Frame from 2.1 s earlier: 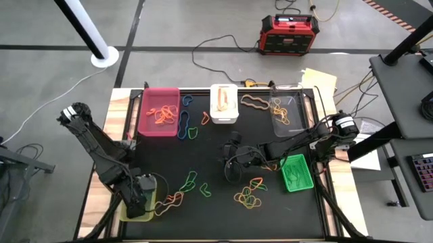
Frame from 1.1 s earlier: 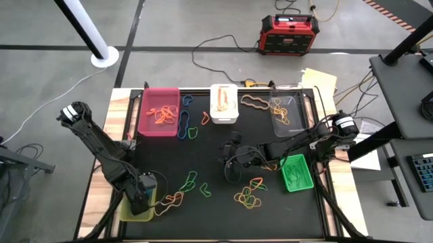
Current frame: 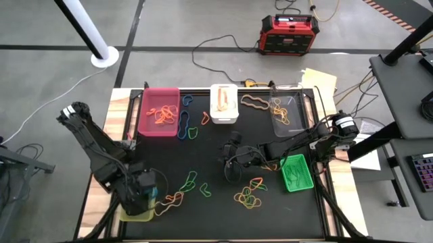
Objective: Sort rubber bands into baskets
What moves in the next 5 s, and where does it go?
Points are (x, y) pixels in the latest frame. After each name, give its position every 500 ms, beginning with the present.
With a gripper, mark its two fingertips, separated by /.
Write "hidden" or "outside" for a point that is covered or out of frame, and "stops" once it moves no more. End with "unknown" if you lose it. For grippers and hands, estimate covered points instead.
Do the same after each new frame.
green rubber band: (191, 178) (191, 178) (191, 178) (191, 178) (191, 178) (197, 177) (211, 176) hidden (271, 151) stops
left gripper: (147, 182)/(151, 195) (169, 165)/(171, 178) (174, 151)/(177, 163) (175, 149)/(178, 159) (175, 148)/(178, 159) (175, 148)/(178, 158) (176, 148)/(179, 157) stops
right gripper: (219, 160)/(220, 148) (217, 166)/(217, 154) (205, 173)/(204, 161) (194, 184)/(190, 174) (193, 182)/(190, 176) (197, 179)/(196, 177) (210, 177)/(209, 174) (260, 175)/(258, 173) (286, 175)/(284, 172) (287, 173)/(286, 170) (286, 174)/(284, 167)

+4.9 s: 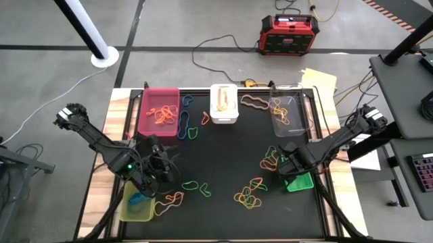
yellow rubber band: (270, 160) (270, 160) hidden hidden (270, 160) (268, 161) (254, 166) (251, 167) stops
orange rubber band: (271, 164) (271, 164) (271, 164) (271, 164) (271, 164) (269, 164) (263, 165) (261, 165) (261, 165) (261, 165) hidden
right gripper: (287, 174)/(285, 167) (285, 175)/(281, 166) (271, 174)/(268, 164) (257, 172)/(254, 162) (258, 169)/(255, 162) (254, 165)/(252, 161) (242, 163)/(240, 158) (243, 169)/(241, 160) (247, 171)/(245, 162) (249, 169)/(247, 164) (249, 167)/(248, 165)

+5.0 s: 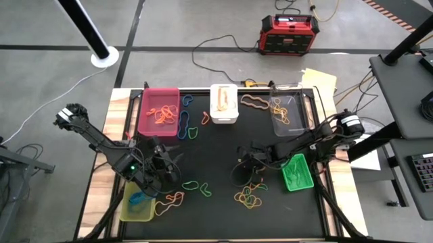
yellow rubber band: (249, 165) (248, 163) (248, 164) (245, 153) (241, 142) (254, 122) (275, 103) hidden hidden hidden hidden
right gripper: (249, 167)/(248, 165) (248, 165)/(247, 162) (248, 167)/(248, 164) (247, 155)/(247, 152) (246, 143)/(246, 141) (257, 123)/(258, 121) (274, 104)/(276, 102) (273, 107)/(276, 102) (272, 110)/(275, 102) (269, 123)/(271, 114) (264, 142)/(264, 134)

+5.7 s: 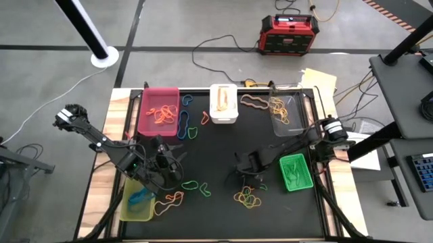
orange rubber band: hidden hidden hidden (185, 127) (164, 118) stops
left gripper: (183, 144)/(187, 153) (181, 143)/(185, 151) (179, 142)/(183, 149) (175, 137)/(178, 145) (167, 124)/(167, 135) (164, 124)/(167, 134) (164, 125)/(168, 135) (165, 126)/(169, 136) (166, 126)/(170, 136) (167, 128)/(171, 138) (169, 130)/(174, 138)
right gripper: (256, 168)/(254, 161) (233, 155)/(231, 150) (209, 142)/(208, 138) (185, 129)/(185, 126) (165, 120)/(165, 117) (162, 121)/(162, 117) (163, 123)/(163, 113) (170, 127)/(170, 116) (180, 133)/(179, 122) (191, 137)/(190, 127) (194, 137)/(192, 129)

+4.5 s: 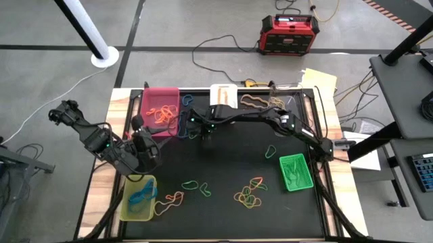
green rubber band: (193, 133) hidden hidden hidden hidden hidden hidden hidden hidden (291, 172) (292, 173)
left gripper: (167, 128)/(171, 138) (169, 130)/(174, 138) (169, 131)/(174, 139) (170, 131)/(174, 139) (170, 132)/(175, 139) (170, 132)/(175, 139) (170, 132)/(175, 140) (170, 132)/(175, 140) (171, 133)/(176, 140) (172, 134)/(176, 141) (180, 151)/(181, 160)
right gripper: (191, 137)/(190, 127) (194, 137)/(192, 129) (194, 136)/(193, 130) (195, 135)/(194, 132) (195, 136)/(194, 134) (194, 139)/(194, 137) (194, 143)/(194, 140) (217, 148)/(217, 146) (250, 158)/(249, 155) (279, 170)/(277, 165) (275, 169)/(274, 162)

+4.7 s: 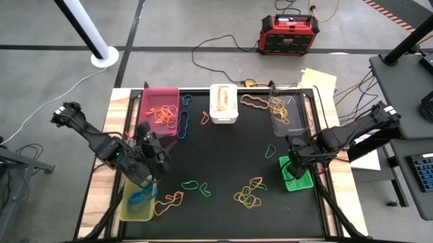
green rubber band: (190, 185) (190, 185) (190, 185) (190, 185) (190, 185) (191, 185) (197, 182) (204, 177) (206, 174) (206, 174) (218, 167)
left gripper: (172, 134)/(177, 142) (185, 162)/(184, 172) (191, 176)/(188, 187) (192, 178)/(188, 189) (190, 182)/(189, 185) (191, 182)/(189, 184) (197, 179)/(196, 182) (204, 175)/(204, 177) (207, 172)/(207, 174) (206, 171)/(206, 175) (203, 165)/(203, 175)
right gripper: (290, 175)/(288, 169) (265, 165)/(265, 157) (249, 167)/(249, 158) (245, 175)/(244, 166) (244, 178)/(244, 168) (244, 178)/(244, 168) (234, 179)/(236, 169) (218, 178)/(218, 167) (208, 177)/(207, 169) (208, 174)/(208, 171) (220, 167)/(219, 164)

